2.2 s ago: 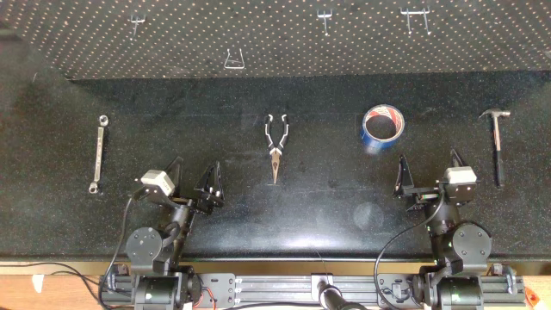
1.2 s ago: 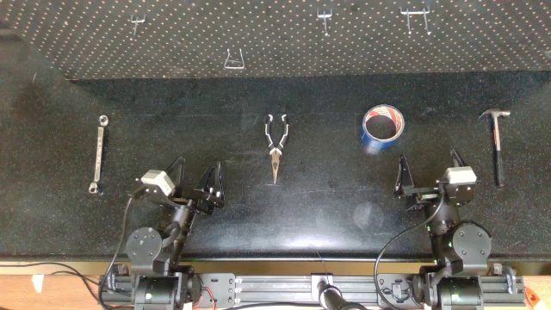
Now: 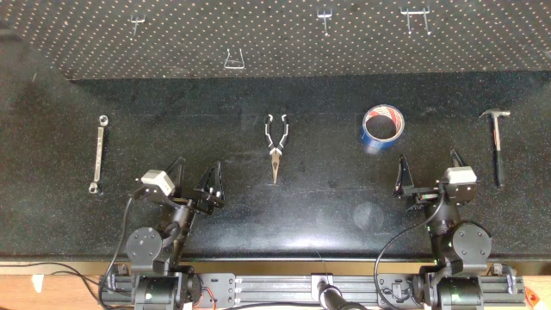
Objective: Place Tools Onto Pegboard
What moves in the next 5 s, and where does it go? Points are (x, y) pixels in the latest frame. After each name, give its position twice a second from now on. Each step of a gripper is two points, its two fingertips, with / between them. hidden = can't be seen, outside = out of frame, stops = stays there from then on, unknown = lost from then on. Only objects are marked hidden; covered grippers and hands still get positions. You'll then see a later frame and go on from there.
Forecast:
silver ring wrench: (99, 154) (99, 154) (99, 154) (99, 154) (99, 154) (99, 154) (99, 154) (99, 154) (99, 154) (99, 154) (111, 160)
left gripper: (182, 156)/(220, 161) (129, 147)/(179, 145) (73, 169)/(118, 159) (67, 158)/(106, 150) (76, 148)/(113, 144) (79, 145)/(116, 143) (81, 143)/(117, 141) (83, 142)/(119, 140) (86, 141)/(117, 140) (95, 141)/(106, 141) (109, 146)/(116, 147)

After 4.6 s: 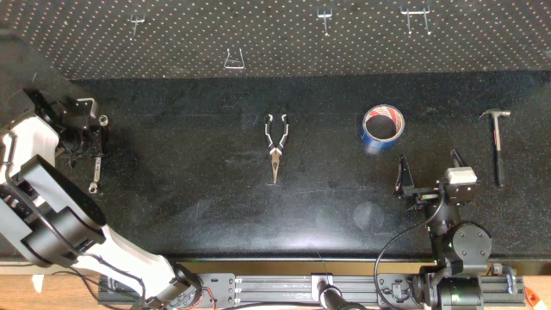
silver ring wrench: (99, 154) (114, 161) (110, 138) (122, 112) (134, 85) (138, 76) (140, 71) (141, 65) (146, 58) (151, 50) (151, 51)
left gripper: (97, 141)/(104, 141) (112, 147)/(119, 148) (104, 121)/(112, 120) (116, 97)/(123, 96) (128, 73)/(135, 72) (131, 65)/(138, 64) (133, 60)/(140, 59) (134, 56)/(141, 55) (125, 65)/(153, 65) (116, 75)/(164, 74) (161, 102)/(207, 101)

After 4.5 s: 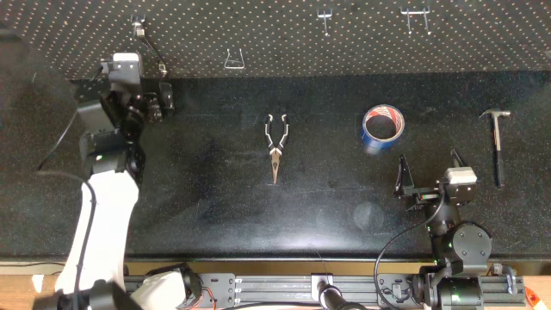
left gripper: (116, 75)/(164, 74) (161, 102)/(207, 101) (205, 128)/(250, 129) (250, 155)/(293, 156) (259, 145)/(299, 142) (255, 140)/(293, 137) (252, 136)/(291, 137) (256, 133)/(294, 133) stops

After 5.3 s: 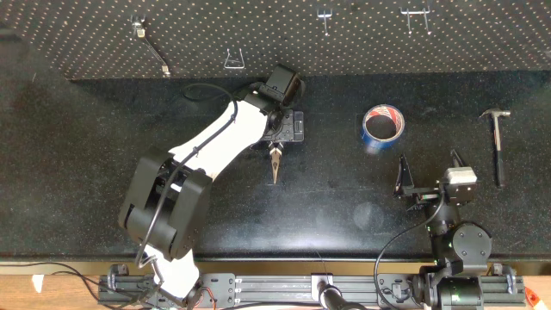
black and white pliers: (275, 145) (275, 144) (270, 144) (264, 144) (244, 137) (202, 118) (208, 96) (213, 73) (217, 55) stops
left gripper: (257, 133)/(295, 133) (264, 133)/(286, 133) (258, 134)/(280, 132) (251, 134)/(273, 131) (230, 124)/(253, 121) (187, 98)/(211, 95) (193, 76)/(218, 73) (199, 54)/(226, 51) (203, 36)/(232, 34) stops

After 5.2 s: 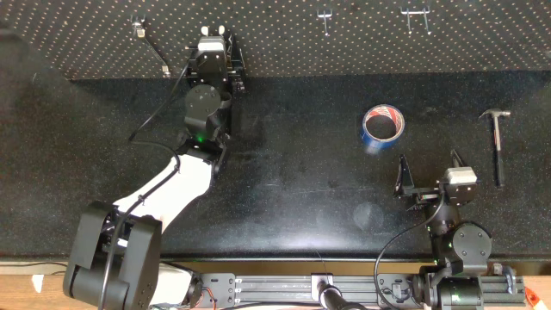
blue tape roll: (382, 127) (382, 127) (382, 127) (382, 127) (382, 127) (382, 127) (382, 127) (382, 127) hidden (372, 103) (349, 58)
left gripper: (206, 36)/(233, 34) (193, 34)/(244, 32) (179, 82)/(229, 80) (164, 130)/(214, 128) (155, 158)/(204, 155) stops
right gripper: (402, 155)/(453, 150) (402, 155)/(453, 150) (402, 155)/(453, 150) (402, 155)/(453, 150) (402, 155)/(453, 150) (399, 150)/(449, 147) (377, 132)/(425, 135) (351, 137)/(392, 136) (352, 137)/(378, 135) (351, 112)/(359, 112) (329, 59)/(336, 59)

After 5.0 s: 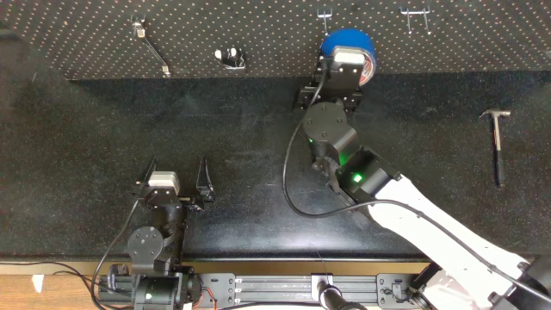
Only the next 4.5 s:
blue tape roll: (349, 58) (337, 52) (325, 46) (320, 41) (323, 41) (325, 39) (326, 32) stops
right gripper: (329, 59)/(336, 59) (317, 54)/(324, 54) (305, 49)/(312, 49) (299, 45)/(306, 45) (294, 41)/(314, 40) (280, 38)/(325, 35) (279, 44)/(330, 37) (297, 73)/(346, 63) (372, 121)/(418, 122) (446, 158)/(489, 165)

